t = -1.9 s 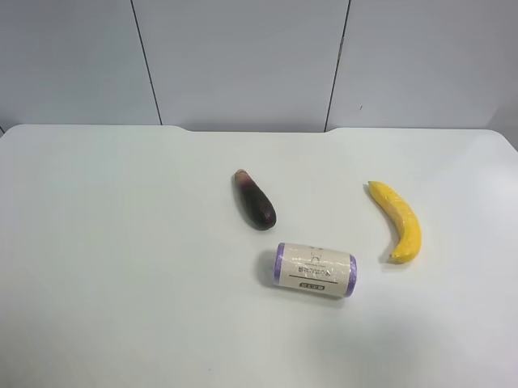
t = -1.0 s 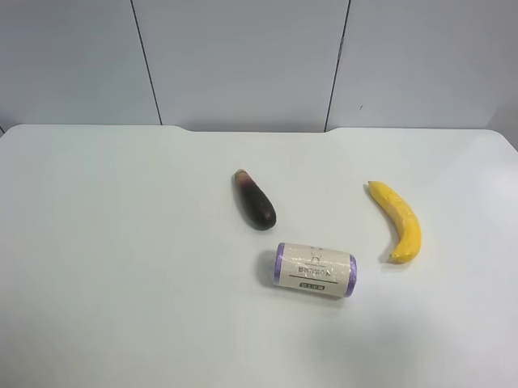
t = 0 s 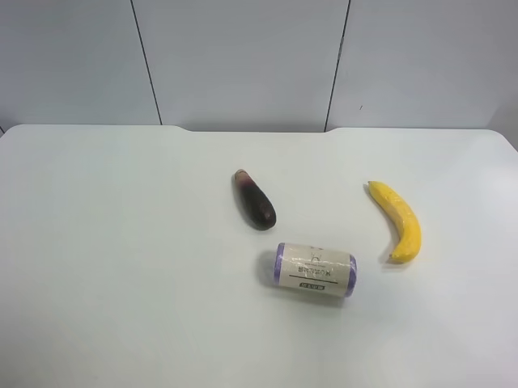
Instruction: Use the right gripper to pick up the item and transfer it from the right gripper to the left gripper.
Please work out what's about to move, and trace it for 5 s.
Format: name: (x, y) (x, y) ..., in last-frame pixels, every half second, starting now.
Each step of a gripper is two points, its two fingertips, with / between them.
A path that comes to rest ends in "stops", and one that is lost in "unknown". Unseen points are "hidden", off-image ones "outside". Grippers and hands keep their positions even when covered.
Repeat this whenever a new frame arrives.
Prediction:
yellow banana: (401, 220) (401, 220) (401, 220) (401, 220) (401, 220) (401, 212) (401, 203) (378, 192) (324, 175) (270, 159) (241, 184)
right gripper: outside (457, 201)/(516, 204) (432, 216)/(493, 219) (408, 231)/(469, 234) (383, 246)/(444, 249) (393, 239)/(441, 241) (404, 232)/(438, 233) (391, 223)/(416, 219) (348, 208)/(368, 199) (305, 194)/(321, 179) (283, 217)/(301, 200)

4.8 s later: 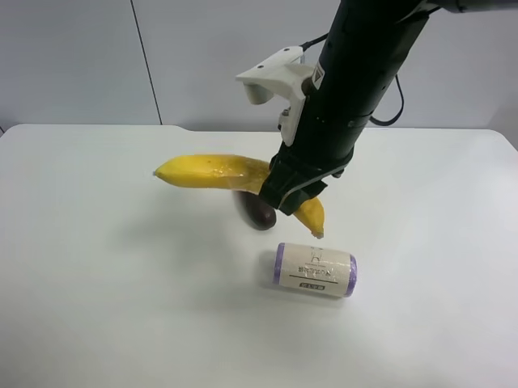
yellow banana: (244, 180) (235, 190) (235, 193) (234, 194) (233, 195) (231, 196) (230, 199) stops
left gripper: outside outside outside (148, 227)/(128, 139) (194, 225)/(173, 145) (202, 231)/(185, 160) (197, 223)/(183, 168) (192, 214)/(181, 176) stops
right gripper: (285, 213)/(303, 196) (279, 226)/(297, 208) (279, 229)/(297, 211) (279, 232)/(297, 212) (277, 233)/(295, 214) (275, 238)/(295, 213) (271, 249)/(297, 211) (270, 257)/(301, 207) (346, 273)/(377, 209) (433, 344)/(461, 249) (488, 362)/(512, 262)

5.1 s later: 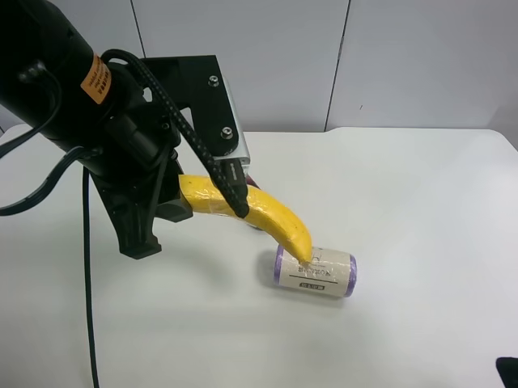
yellow banana: (230, 202) (234, 198) (244, 188) (217, 155) (97, 97) (66, 203) (73, 210) (71, 219) stops
left gripper: (192, 214)/(181, 176) (196, 211)/(185, 173) (207, 201)/(195, 163) (185, 173)/(174, 141) (79, 126)/(84, 103) (52, 230)/(64, 208) (59, 237)/(73, 216) (77, 232)/(73, 204) (66, 197)/(54, 158) outside outside

